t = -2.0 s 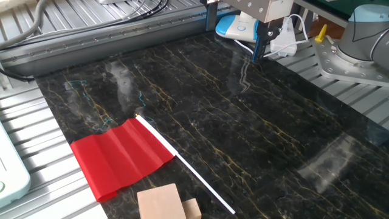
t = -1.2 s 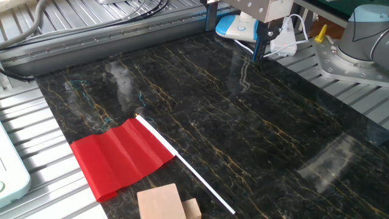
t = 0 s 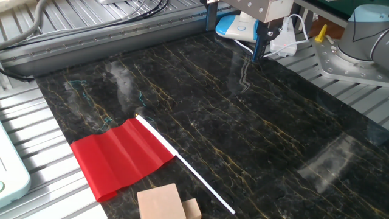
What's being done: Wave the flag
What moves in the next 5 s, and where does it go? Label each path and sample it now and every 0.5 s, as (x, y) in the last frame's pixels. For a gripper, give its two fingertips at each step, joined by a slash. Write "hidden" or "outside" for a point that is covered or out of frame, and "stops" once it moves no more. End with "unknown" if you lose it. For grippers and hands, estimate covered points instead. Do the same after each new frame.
robot gripper with blue fingers: (208, 31)/(255, 61) (196, 41)/(237, 68) (194, 48)/(226, 69) (200, 53)/(219, 67) (211, 58)/(216, 61) (221, 60)/(227, 63) (222, 64)/(230, 66) (224, 68)/(230, 71) (222, 72)/(228, 74) (222, 73)/(227, 76) (221, 69)/(226, 72)

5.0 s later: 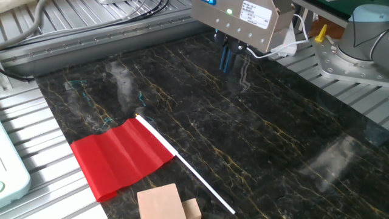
robot gripper with blue fingers: (221, 69)/(226, 72) (218, 68)/(222, 71) (218, 68)/(222, 71) (212, 71)/(217, 74) (194, 83)/(200, 86) (211, 113)/(218, 116) (220, 112)/(226, 115) (228, 117)/(234, 120) (230, 121)/(235, 125) (233, 122)/(238, 125) (219, 125)/(224, 129)

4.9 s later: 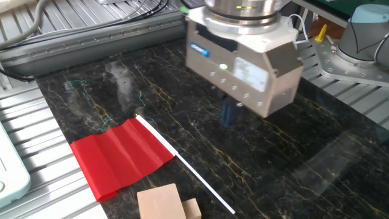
robot gripper with blue fingers: (222, 123)/(227, 127) (203, 131)/(208, 135) (200, 143)/(206, 145) (208, 161)/(216, 163) (196, 159)/(203, 158) (193, 156)/(200, 156) (221, 159)/(229, 159) (225, 151)/(231, 153) (227, 153)/(232, 155) stops

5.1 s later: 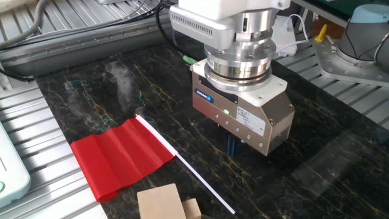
robot gripper with blue fingers: (229, 155)/(233, 158) (217, 157)/(222, 161) (194, 156)/(200, 160) (177, 164)/(183, 168) (185, 175)/(192, 176) (188, 174)/(198, 173) (177, 175)/(195, 170) (174, 181)/(198, 172) (184, 186)/(199, 178) (185, 186)/(198, 178) (179, 185)/(191, 178)

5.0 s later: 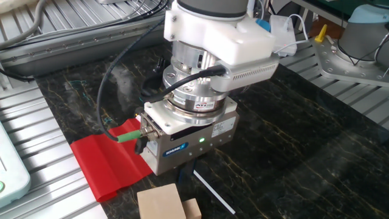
robot gripper with blue fingers: (179, 185)/(191, 178) (178, 179)/(191, 172) (189, 170)/(202, 162) (191, 170)/(204, 161) (191, 172)/(204, 163) (191, 175)/(204, 167) (193, 178)/(205, 169) (193, 179)/(205, 170) (193, 181)/(205, 172) (194, 182)/(205, 174) (196, 181)/(202, 176)

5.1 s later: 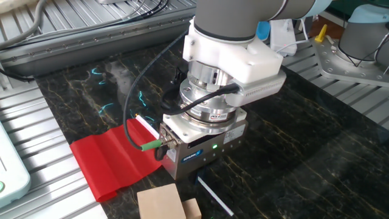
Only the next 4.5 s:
red flag with white pole: (128, 160) (132, 155) (136, 146) (139, 130) (141, 119) (140, 115) (137, 114) (139, 124) (153, 132) (174, 120)
robot gripper with blue fingers: (196, 181)/(201, 177) (199, 176)/(204, 172) (200, 166)/(205, 163) (194, 142)/(200, 139) (190, 127)/(195, 125) (186, 120)/(192, 118) (180, 113)/(186, 112) (177, 108)/(183, 107) (182, 88)/(188, 88) (196, 63)/(204, 63)

